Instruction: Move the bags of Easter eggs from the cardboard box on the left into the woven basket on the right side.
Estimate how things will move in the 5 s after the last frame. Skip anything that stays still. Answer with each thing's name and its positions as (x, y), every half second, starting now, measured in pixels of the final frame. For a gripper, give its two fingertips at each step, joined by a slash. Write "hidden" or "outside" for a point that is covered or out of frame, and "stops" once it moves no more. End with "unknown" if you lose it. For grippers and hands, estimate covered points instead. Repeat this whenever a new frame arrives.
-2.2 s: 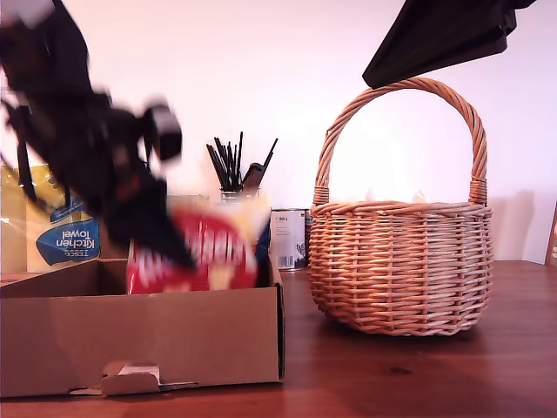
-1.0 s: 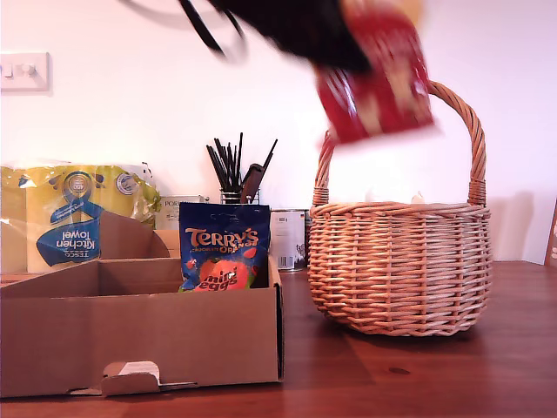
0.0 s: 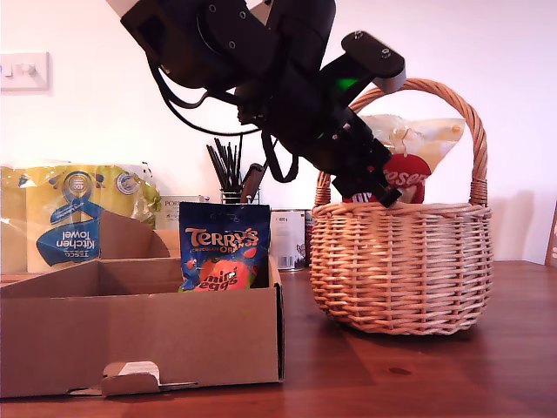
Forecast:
red and cream Maltesers bag: (396, 183) (403, 205) (409, 225) stops
blue Terry's mini eggs bag: (225, 259) (225, 259) (225, 259) (225, 259) (225, 259) (225, 259) (224, 260) (225, 260) (234, 260) (241, 264) (249, 267)
cardboard box: (148, 313) (148, 313) (148, 313) (148, 313) (148, 313) (148, 313) (146, 314) (138, 315) (136, 313) (142, 321) (147, 328)
left gripper: (393, 203)/(379, 198) (402, 180)/(370, 174) (406, 155)/(360, 148) (366, 107)/(339, 99) (235, 168)/(212, 161) (179, 216)/(151, 214) (193, 259)/(159, 264) (214, 273)/(180, 279) (224, 258)/(203, 260) (223, 255)/(206, 260) (222, 253)/(210, 260)

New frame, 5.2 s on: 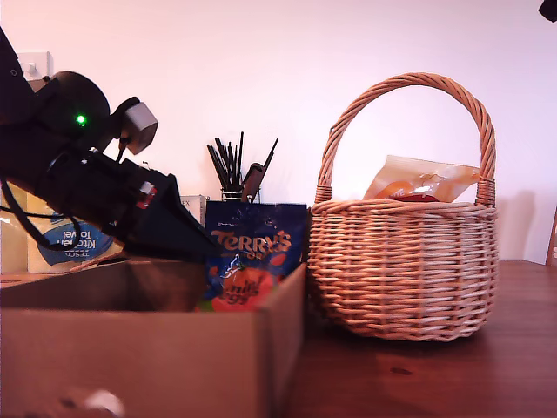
blue Terry's mini eggs bag: (252, 268) (265, 261) (278, 267) (276, 267) (269, 271) (262, 276) (258, 203) (272, 111) (345, 54) (377, 105) (380, 107)
cardboard box: (150, 331) (165, 338) (191, 344) stops
left gripper: (222, 252)/(211, 260) (236, 239)/(224, 251) (253, 239)/(242, 249) (275, 248)/(258, 251) (274, 268)/(259, 265) (273, 288)/(261, 279) (269, 212)/(256, 206) (280, 113)/(266, 110) (349, 49)/(334, 49) (383, 115)/(371, 114) (389, 131)/(376, 128)

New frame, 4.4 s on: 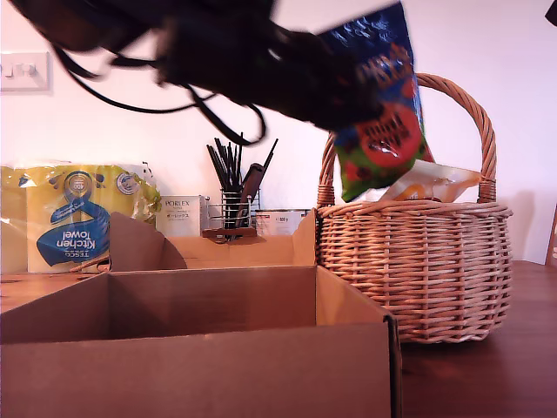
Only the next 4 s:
red and cream Maltesers bag: (413, 226) (413, 226) (413, 239) (414, 246) stops
blue Terry's mini eggs bag: (377, 104) (379, 107) (388, 157) (402, 175) (408, 184) (406, 204) stops
left gripper: (382, 112)/(370, 111) (388, 128)/(375, 125) (394, 188)/(381, 182) (415, 205)/(392, 200) (443, 182)/(389, 187) (415, 108)/(383, 97) (261, 74)/(237, 67) (107, 40)/(91, 37) outside

